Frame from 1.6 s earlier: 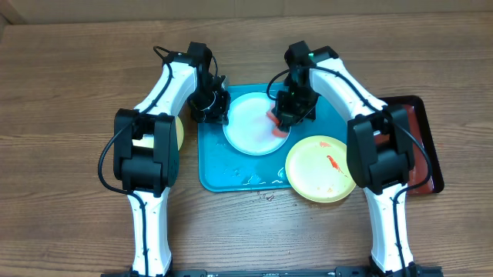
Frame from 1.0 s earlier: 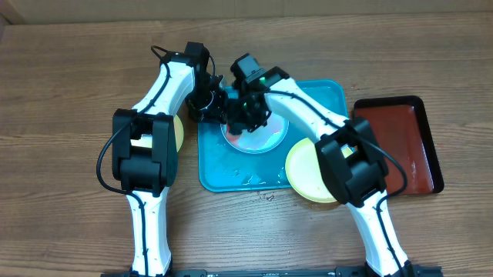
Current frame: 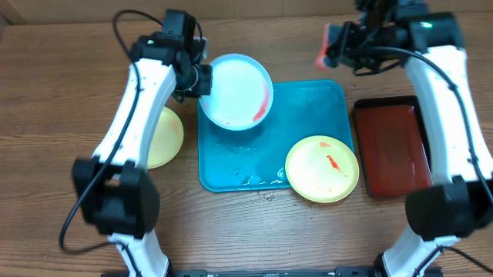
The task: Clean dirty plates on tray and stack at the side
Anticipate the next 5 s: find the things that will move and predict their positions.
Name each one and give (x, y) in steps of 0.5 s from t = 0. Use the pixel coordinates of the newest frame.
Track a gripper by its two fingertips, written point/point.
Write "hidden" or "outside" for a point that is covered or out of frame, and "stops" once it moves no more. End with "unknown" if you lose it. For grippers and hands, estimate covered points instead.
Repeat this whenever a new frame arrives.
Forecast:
light blue plate: (236, 92) (233, 84) (230, 76) (226, 68) (197, 81) (167, 94) (142, 122) (148, 132) (149, 136) stops
red and dark green sponge: (329, 47) (332, 51) (336, 55) (339, 59) stops
robot's left gripper: (203, 93)/(203, 93) (199, 92)/(199, 92) (202, 83)/(202, 83) (206, 72)/(206, 72) (194, 91)/(194, 91) (134, 104)/(134, 104) (110, 141)/(110, 141) (122, 154)/(122, 154) (120, 160)/(129, 152) (165, 113)/(182, 107) (254, 122)/(271, 121)
robot's right gripper: (323, 57)/(323, 57) (338, 64)/(338, 64) (340, 64)/(340, 64) stops

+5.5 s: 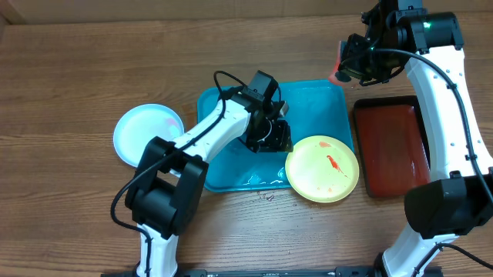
yellow plate with red stains: (322, 168) (322, 167) (322, 166) (323, 163) (293, 147) (268, 135) (269, 134) (269, 133) (271, 132) stops
red and dark green sponge: (340, 63) (340, 63) (340, 64) (340, 64) (340, 65) (340, 66) (339, 68) (337, 70) (325, 83) (290, 116) (289, 133)
robot's left gripper: (277, 149)/(291, 149) (283, 158)/(293, 158) (284, 159)/(292, 159) (289, 160)/(289, 160) (259, 127)/(260, 127) (237, 116)/(242, 119) (219, 130)/(233, 131) (231, 144)/(244, 140) (240, 137)/(240, 137) stops
robot's right gripper: (341, 70)/(341, 70) (341, 71)/(341, 71) (341, 71)/(341, 71) (341, 71)/(341, 71) (341, 72)/(341, 72) (341, 73)/(341, 73) (339, 75)/(339, 75) (338, 76)/(338, 76) (328, 89)/(329, 89) (288, 119)/(288, 119) (295, 134)/(295, 134)

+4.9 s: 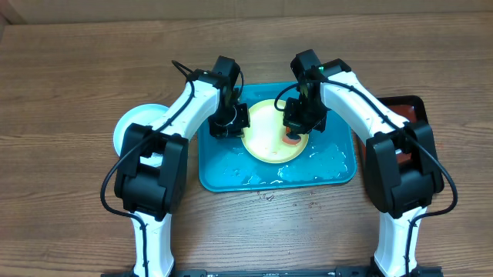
red and dark green sponge: (291, 132) (280, 134) (268, 146) (288, 127) (263, 134) (274, 123) (274, 135) (269, 140) (275, 128) (294, 137) (288, 136)
robot's right gripper: (294, 132)/(294, 132) (286, 138)/(286, 138) (261, 151)/(261, 151) (302, 128)/(302, 128) (260, 135)/(260, 135) (274, 124)/(274, 124) (293, 143)/(293, 143) (254, 143)/(254, 143) (282, 129)/(282, 129) (300, 143)/(300, 143) (296, 134)/(296, 134)

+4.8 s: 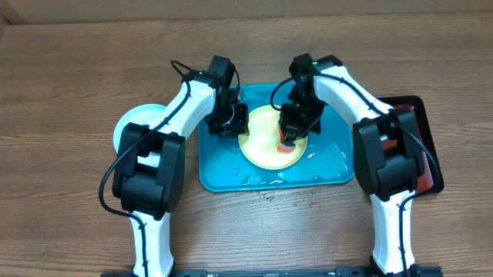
yellow plate with red stains: (273, 137) (278, 136) (275, 126) (261, 106) (244, 93) (230, 90) (237, 71) (237, 63) (226, 75) (149, 101) (147, 129)
red and dark green sponge: (285, 139) (293, 132) (299, 119) (302, 96) (313, 81) (334, 78) (339, 78) stops
robot's left gripper: (240, 135)/(248, 133) (246, 135)/(250, 135) (246, 137)/(250, 136) (239, 120)/(239, 120) (193, 91)/(193, 91) (202, 86)/(203, 86) (210, 74)/(210, 74) (212, 69)/(212, 69) (185, 88)/(186, 88) (113, 123)/(113, 123) (123, 152)/(123, 152)
robot's right gripper: (287, 141)/(287, 141) (300, 131)/(300, 131) (300, 131)/(300, 131) (295, 117)/(295, 117) (318, 88)/(318, 88) (337, 84)/(337, 84) stops

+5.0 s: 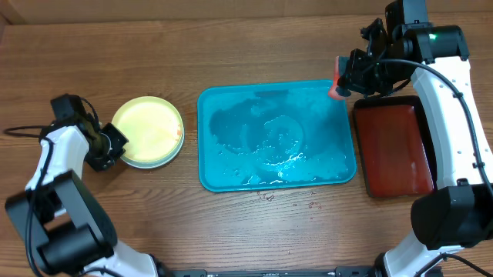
red and dark green sponge: (340, 78) (340, 78) (350, 78) (412, 99) (397, 125) (391, 137) stops
robot's left gripper: (123, 152)/(123, 152) (124, 157)/(132, 149) (102, 117)/(114, 109) (147, 102)/(163, 97) (160, 83)/(179, 79) (146, 82)/(185, 74) stops
robot's right gripper: (340, 85)/(340, 85) (340, 85)/(341, 85) (352, 86)/(352, 86) (416, 98)/(416, 99) (396, 132)/(398, 133) (386, 125)/(404, 137) (397, 75)/(439, 95) (407, 92)/(453, 113) (418, 97)/(469, 104) (367, 147)/(407, 145) (359, 155)/(397, 154)

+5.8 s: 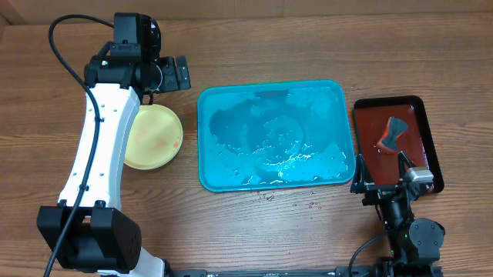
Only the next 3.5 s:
robot's left gripper: (144, 83)/(183, 75) (131, 60)/(174, 54) (122, 122)/(170, 123) (130, 152)/(176, 154) (132, 162)/(175, 164) stops

